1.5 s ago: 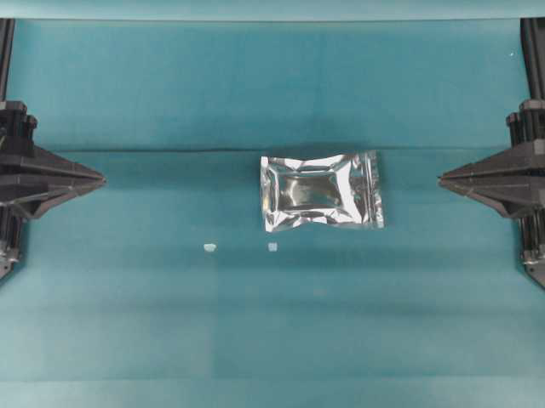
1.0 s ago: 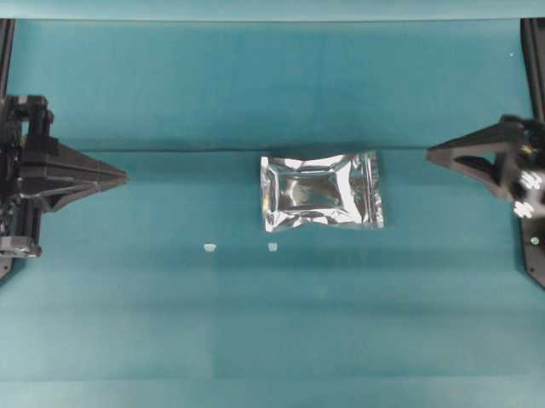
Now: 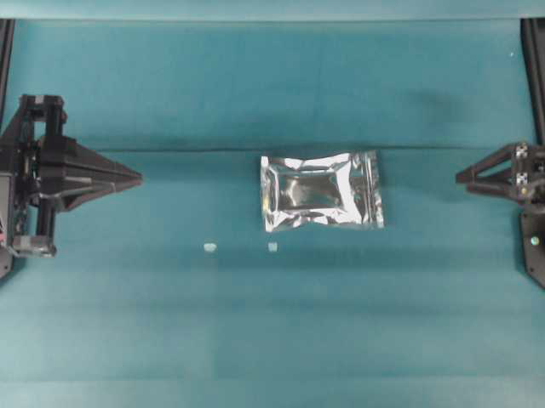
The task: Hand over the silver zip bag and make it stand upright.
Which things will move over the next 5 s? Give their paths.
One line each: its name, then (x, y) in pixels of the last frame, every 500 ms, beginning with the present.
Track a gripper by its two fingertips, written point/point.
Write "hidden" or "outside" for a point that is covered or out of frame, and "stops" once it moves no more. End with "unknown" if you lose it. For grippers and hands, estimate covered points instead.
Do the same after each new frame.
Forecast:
silver zip bag: (322, 191) (322, 191) (322, 191) (322, 191) (322, 191) (322, 191) (314, 193) (309, 193) (304, 190) (299, 185) (323, 188)
robot's right gripper: (457, 176)/(472, 186) (461, 169)/(480, 186) (431, 154)/(456, 171) (392, 164)/(426, 176) (366, 171)/(403, 180) (347, 173)/(384, 180) (334, 175)/(371, 181) (351, 177)/(365, 180) (349, 163)/(352, 163) (326, 156)/(329, 155) (331, 165)/(334, 162)

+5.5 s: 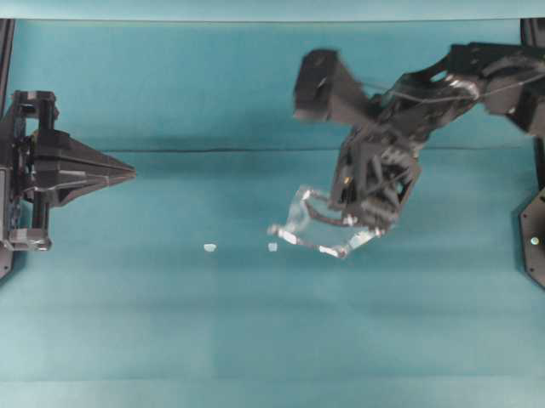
silver zip bag: (328, 220) (310, 223) (295, 228) (283, 234) (283, 233) (282, 232) stops
robot's left gripper: (136, 170)/(136, 170) (137, 172)/(137, 172) (137, 174)/(137, 174) (140, 176)/(140, 176) (149, 180)/(149, 180) (154, 171)/(153, 202) (176, 181)/(175, 238) (212, 193)/(214, 246) (239, 207)/(243, 256) (264, 209)/(270, 256) (285, 206)/(292, 252)
robot's right gripper: (332, 201)/(333, 196) (306, 208)/(306, 203) (283, 211)/(283, 206) (273, 217)/(273, 211) (272, 216)/(272, 210) (272, 216)/(271, 210) (272, 216)/(271, 210) stops

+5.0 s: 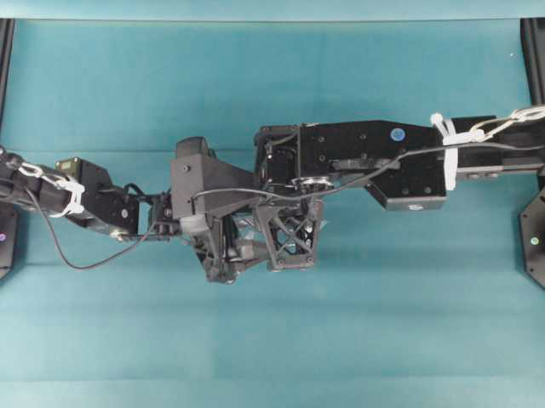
robot's left gripper: (285, 206)/(292, 252) (289, 222)/(291, 238) (287, 225)/(289, 241) (287, 225)/(289, 241) stops
robot's right gripper: (267, 216)/(267, 211) (267, 216)/(267, 211) (267, 216)/(267, 210) (273, 233)/(270, 199) (277, 243)/(272, 183) (308, 217)/(309, 155) (317, 212)/(321, 146) (336, 202)/(342, 133) (360, 214)/(363, 149) (366, 217)/(369, 153) (367, 219)/(370, 155)

